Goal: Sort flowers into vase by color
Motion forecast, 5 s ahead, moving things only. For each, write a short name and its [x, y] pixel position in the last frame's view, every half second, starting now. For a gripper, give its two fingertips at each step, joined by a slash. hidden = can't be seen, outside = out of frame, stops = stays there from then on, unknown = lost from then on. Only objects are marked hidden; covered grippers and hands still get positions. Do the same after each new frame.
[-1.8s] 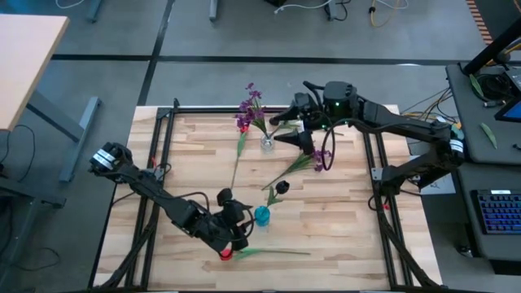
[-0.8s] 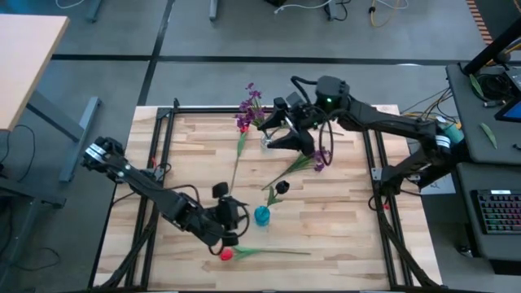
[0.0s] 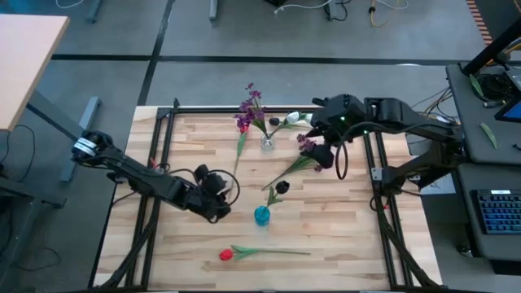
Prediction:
red tulip: [239, 153] [239, 153] [239, 153] [240, 159] [230, 175] [227, 179] [227, 179] [220, 178] [219, 174] [222, 178] [229, 179]
robot's left gripper: [227, 182]/[230, 188] [230, 171]/[237, 180] [231, 163]/[239, 170] [231, 169]/[232, 170] [218, 186]/[219, 186] [220, 176]/[226, 183] [227, 170]/[233, 177] [227, 172]/[227, 173] [225, 167]/[225, 167] [229, 178]/[229, 178] [234, 178]/[234, 179]
robot's right gripper: [302, 155]/[307, 138] [305, 159]/[310, 143] [304, 159]/[309, 142] [304, 159]/[309, 142] [304, 159]/[308, 142] [304, 159]/[308, 142] [304, 159]/[308, 142] [304, 159]/[308, 142] [288, 154]/[288, 134] [254, 184]/[246, 161] [236, 184]/[229, 161]

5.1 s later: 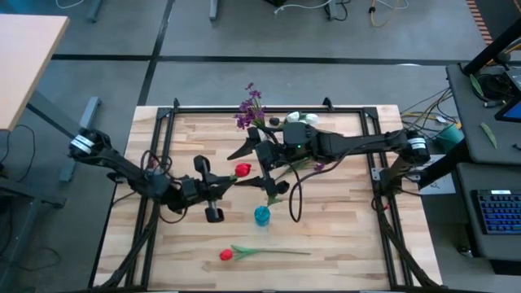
red tulip: [230, 179] [245, 170] [274, 168] [271, 183] [267, 190] [263, 197] [261, 196] stops
robot's left gripper: [237, 179]/[237, 179] [241, 171]/[243, 174] [227, 181]/[233, 197] [224, 192]/[228, 207] stops
robot's right gripper: [235, 183]/[229, 160] [232, 174]/[231, 172] [265, 171]/[264, 171] [262, 187]/[262, 186] [259, 192]/[259, 191] [260, 194]/[258, 186] [263, 196]/[259, 180] [287, 167]/[287, 151] [308, 168]/[313, 157] [298, 177]/[305, 172] [286, 168]/[290, 165]

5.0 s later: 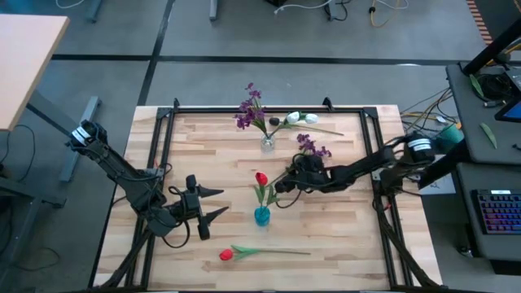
purple flower sprig: [301, 162] [300, 162] [315, 169] [316, 169] [316, 169] [316, 170] [317, 176] [305, 168] [288, 143] [281, 121] [279, 117]
robot's left gripper: [224, 192]/[229, 207] [225, 192]/[230, 207] [224, 189]/[230, 204] [224, 189]/[230, 203] [223, 186]/[228, 201] [216, 176]/[224, 189] [218, 179]/[226, 192] [231, 208]/[230, 221] [234, 201]/[234, 210] [247, 187]/[246, 193] [239, 178]/[239, 183]
robot's right gripper: [286, 168]/[290, 165] [288, 172]/[290, 171] [323, 181]/[324, 180] [315, 180]/[318, 179] [303, 180]/[316, 180] [310, 184]/[319, 183] [329, 188]/[329, 187] [316, 181]/[317, 181] [297, 160]/[297, 160] [282, 138]/[282, 138] [278, 129]/[278, 128]

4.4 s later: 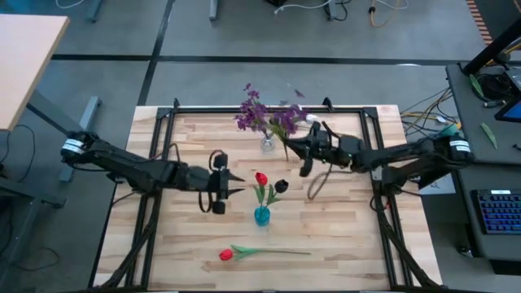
purple flower sprig: [282, 121] [279, 118] [277, 114] [275, 111] [274, 111] [272, 112] [270, 112] [266, 112] [266, 111] [264, 112] [260, 114]
robot's left gripper: [245, 182]/[244, 189] [241, 182]/[240, 186] [239, 175]/[239, 179] [242, 151]/[247, 163] [247, 145]/[255, 161] [258, 138]/[265, 154] [266, 136]/[273, 152] stops
robot's right gripper: [284, 141]/[284, 141] [280, 132]/[280, 132] [272, 125]/[272, 125] [272, 124]/[272, 124] [270, 126]/[270, 126] [271, 124]/[271, 124] [270, 125]/[270, 125] [270, 126]/[270, 126] [269, 128]/[270, 127] [269, 123]/[269, 122] [266, 129]/[266, 129]

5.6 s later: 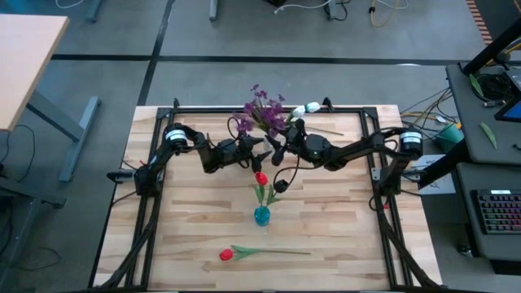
black tulip: [303, 126] [303, 126] [303, 126] [303, 126] [303, 126] [303, 126] [304, 127] [309, 132] [320, 154] [322, 172] [322, 174]
robot's left gripper: [266, 140]/[271, 151] [264, 138]/[270, 149] [264, 138]/[270, 148] [260, 141]/[268, 152] [246, 147]/[253, 159] [236, 148]/[241, 159] stops
robot's right gripper: [265, 135]/[270, 128] [277, 144]/[284, 136] [286, 150]/[292, 141] [296, 154]/[303, 147] [317, 142]/[325, 137] [318, 138]/[325, 131] [320, 134]/[326, 129] [326, 145]/[327, 145] [337, 172]/[337, 172] [329, 188]/[334, 185] [313, 167]/[320, 163]

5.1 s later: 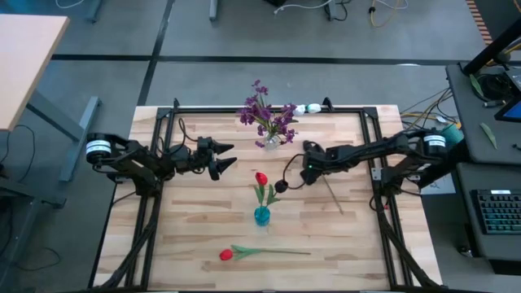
black tulip: [322, 174] [323, 181] [316, 199] [314, 216] [299, 217] [284, 211] [278, 212] [270, 208] stops
robot's left gripper: [234, 147]/[237, 159] [236, 153]/[236, 165] [236, 166]/[232, 179] [238, 180]/[237, 198] [244, 189]/[245, 209] [236, 197]/[238, 217] [233, 205]/[234, 225] stops
robot's right gripper: [313, 168]/[318, 164] [317, 177]/[317, 177] [301, 195]/[301, 195] [305, 216]/[305, 216] [288, 221]/[288, 221] [274, 209]/[274, 208] [270, 212]/[270, 211] [266, 211]/[265, 201] [270, 213]/[270, 196] [282, 207]/[284, 191] [311, 213]/[315, 200]

